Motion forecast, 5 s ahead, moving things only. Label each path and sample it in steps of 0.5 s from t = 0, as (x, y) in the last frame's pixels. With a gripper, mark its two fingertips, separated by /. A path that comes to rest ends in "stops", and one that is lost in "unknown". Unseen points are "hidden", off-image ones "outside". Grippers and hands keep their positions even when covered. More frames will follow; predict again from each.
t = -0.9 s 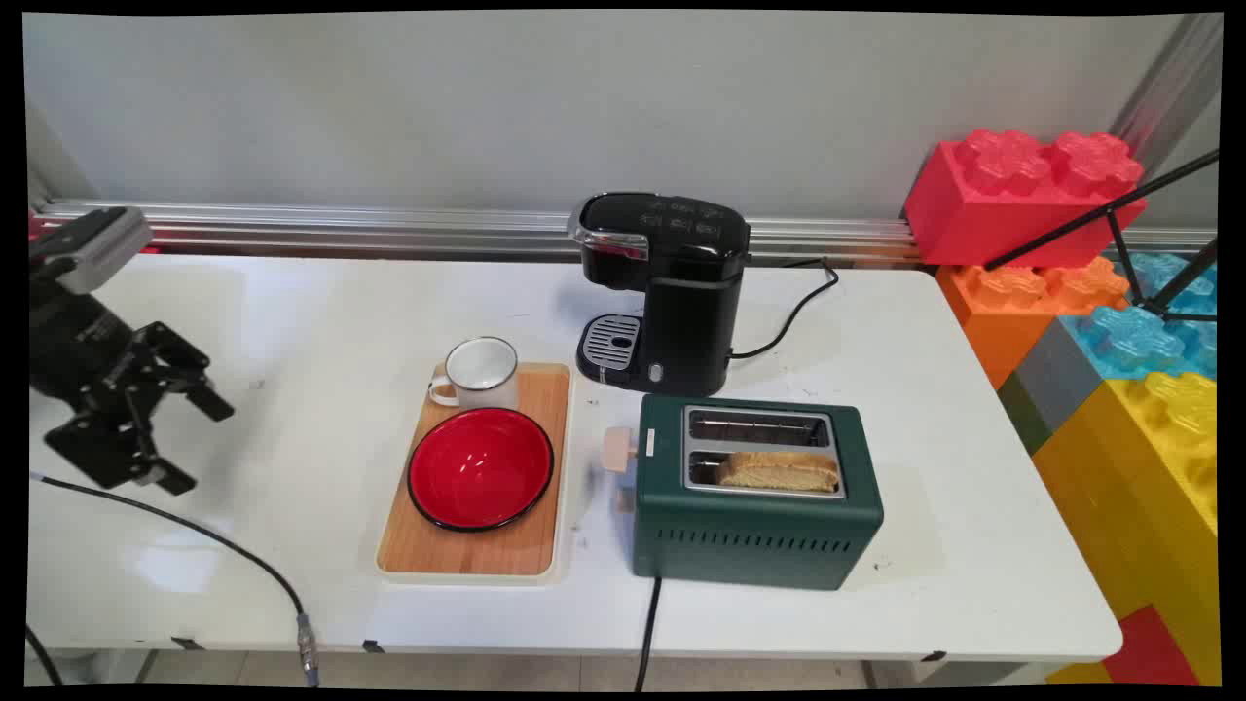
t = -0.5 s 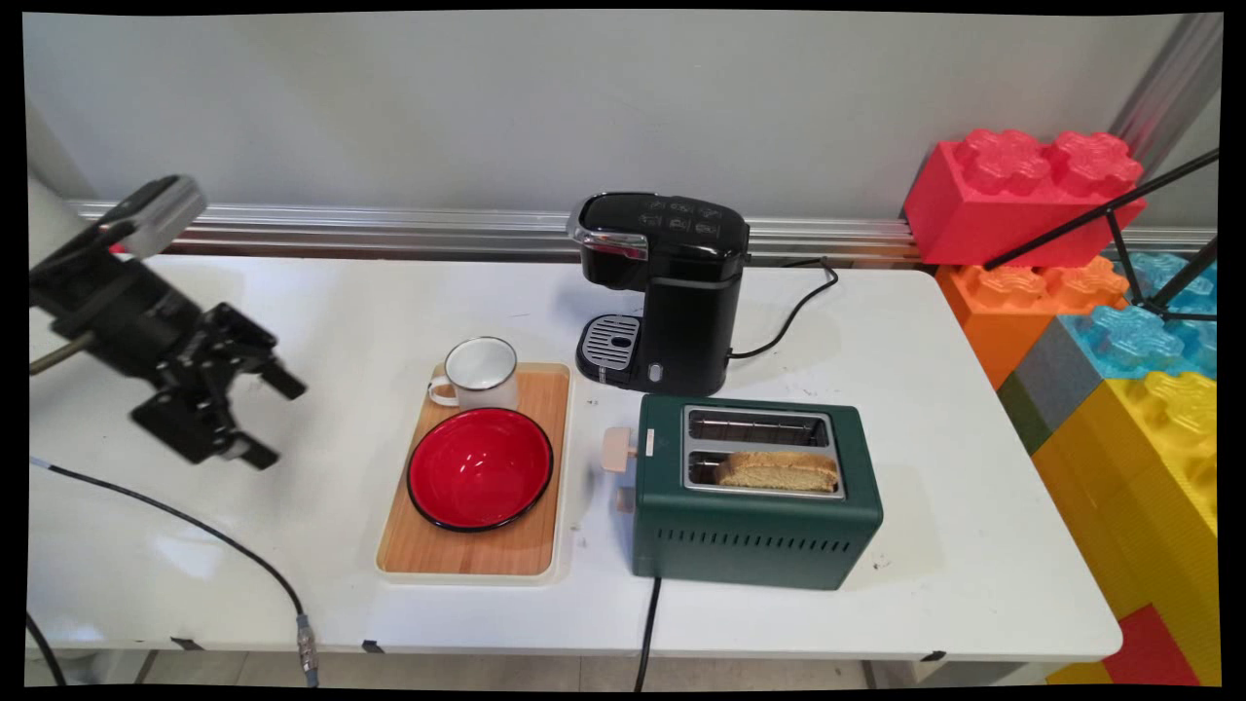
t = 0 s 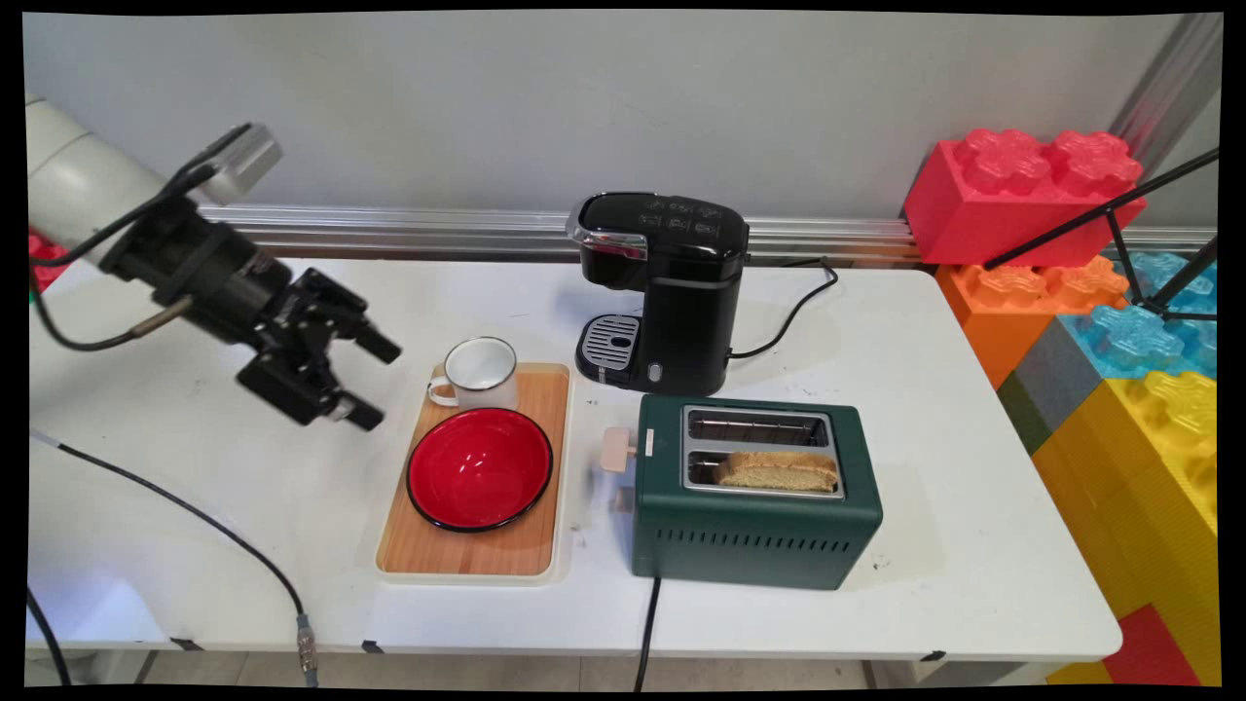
black robot gripper: (378, 421)/(397, 354) (432, 386)/(445, 325) (456, 364)/(463, 308) (478, 369)/(489, 309) (511, 387)/(526, 320) (538, 396)/(550, 348) (553, 391)/(559, 381) (567, 404)/(573, 395) (578, 419)/(584, 410) (593, 426)/(599, 416) (606, 433)/(612, 424)

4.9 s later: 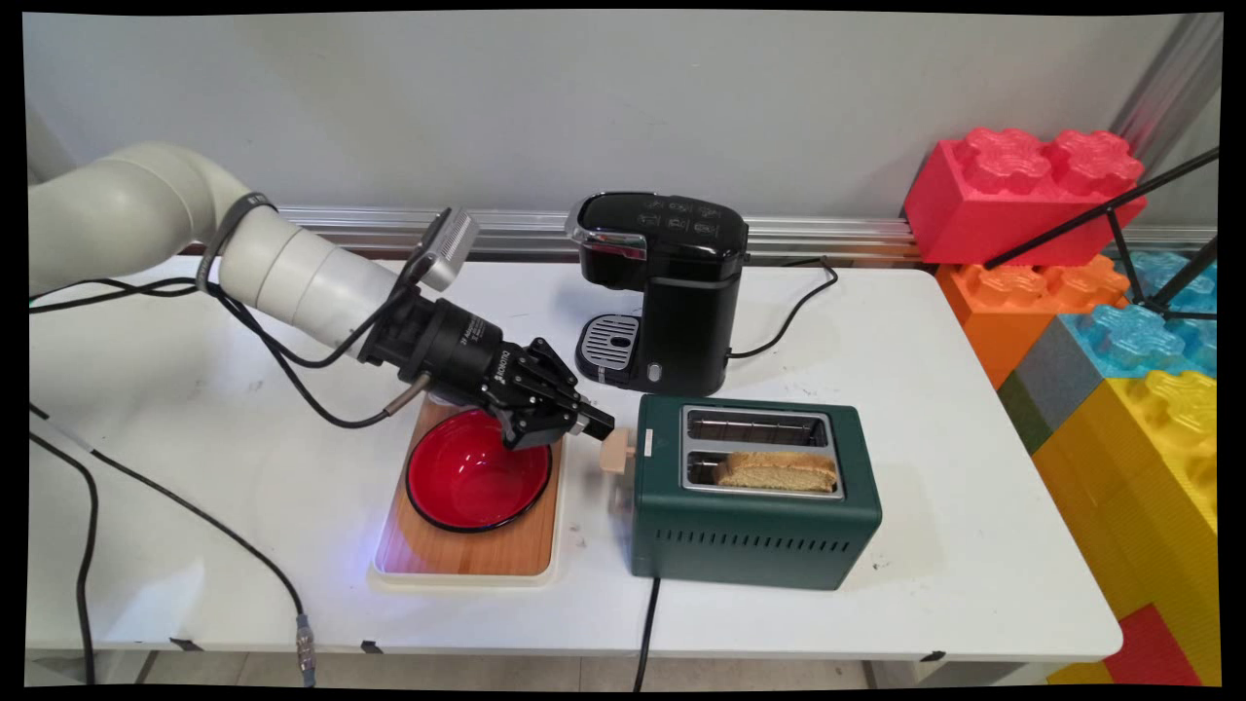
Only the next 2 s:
pink toaster lever: (615, 450) (615, 451) (613, 461) (613, 470) (613, 479)
black robot gripper: (605, 432)/(611, 423) (612, 441)/(618, 431) (617, 454)/(623, 444) (616, 462)/(622, 453) (615, 471)/(621, 461)

